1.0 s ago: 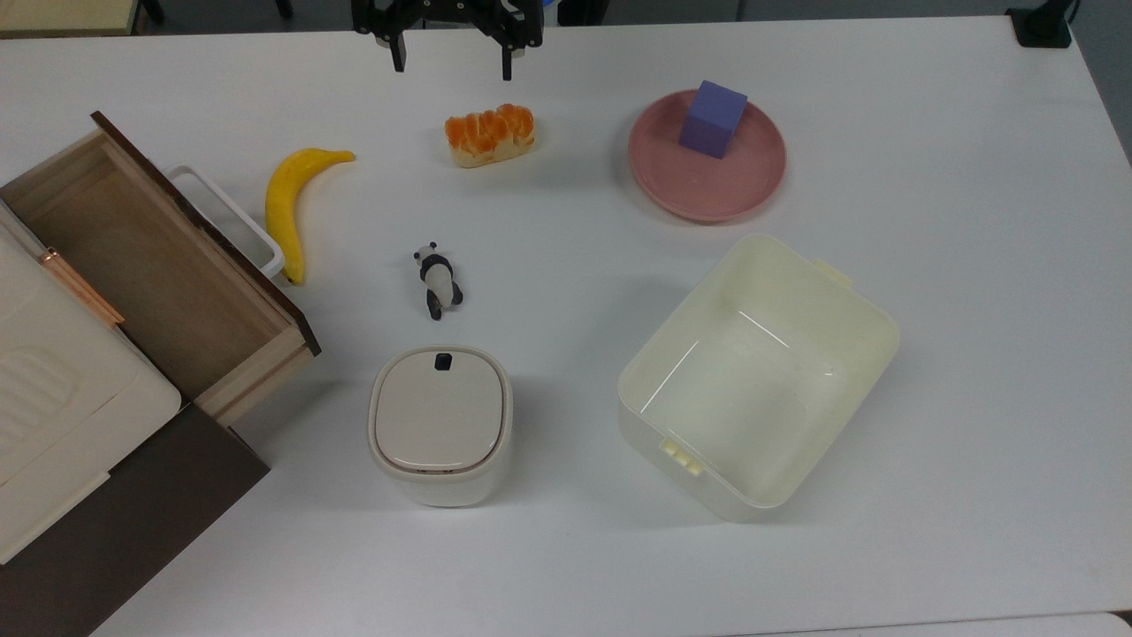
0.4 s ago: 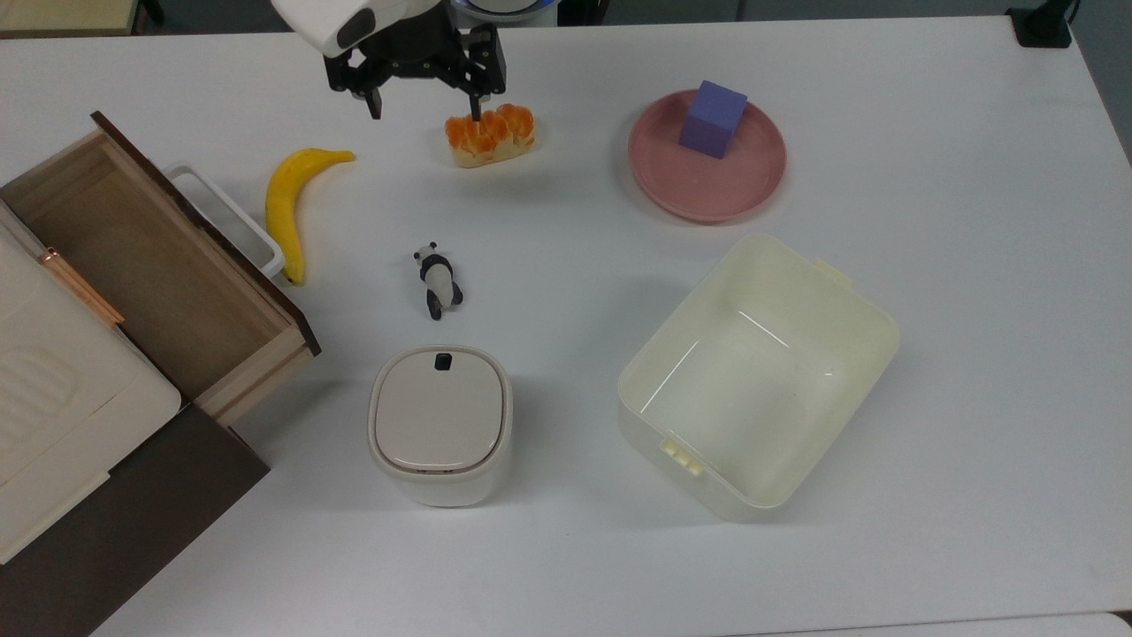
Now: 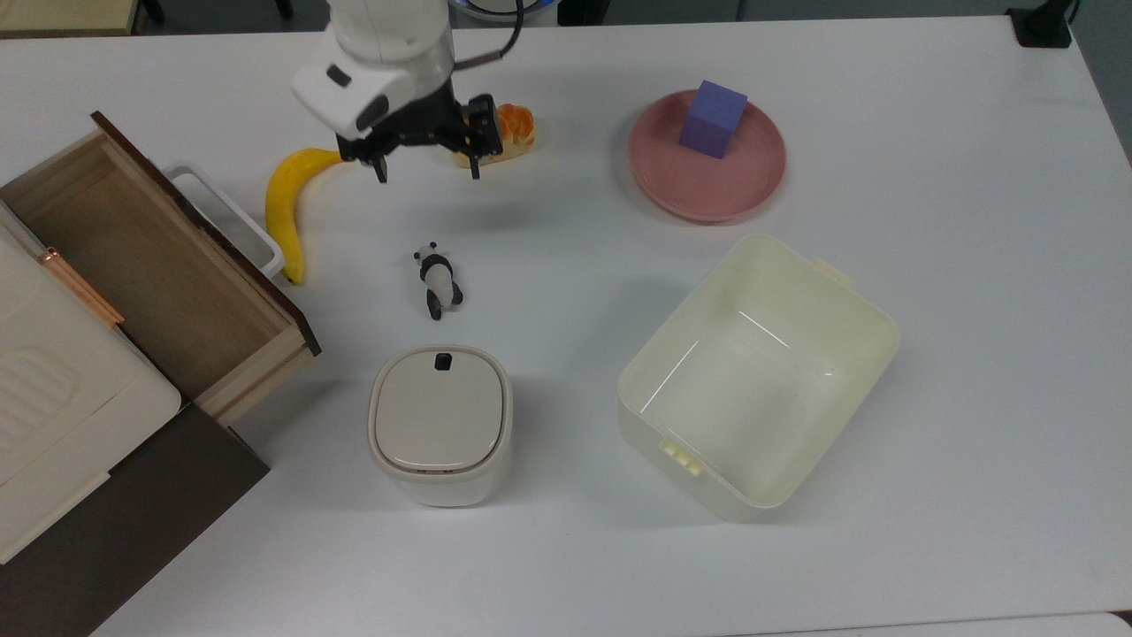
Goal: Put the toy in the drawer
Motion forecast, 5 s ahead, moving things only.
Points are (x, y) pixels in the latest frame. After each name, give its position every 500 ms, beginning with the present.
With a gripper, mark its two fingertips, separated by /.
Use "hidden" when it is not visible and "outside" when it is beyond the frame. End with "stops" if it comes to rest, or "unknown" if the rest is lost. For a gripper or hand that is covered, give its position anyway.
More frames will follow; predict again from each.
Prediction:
panda toy: (439, 281) (439, 281) (439, 281) (438, 270) (438, 230) (371, 208) (199, 167) (149, 246) stops
gripper: (387, 177)/(471, 173) (395, 247)/(474, 243) (405, 279)/(460, 275) (418, 281)/(450, 279) (419, 223)/(455, 221) (368, 209)/(408, 205) (170, 166)/(214, 158) (101, 227)/(156, 215) (100, 235)/(204, 212) (297, 225)/(395, 211) (403, 150)/(500, 151)

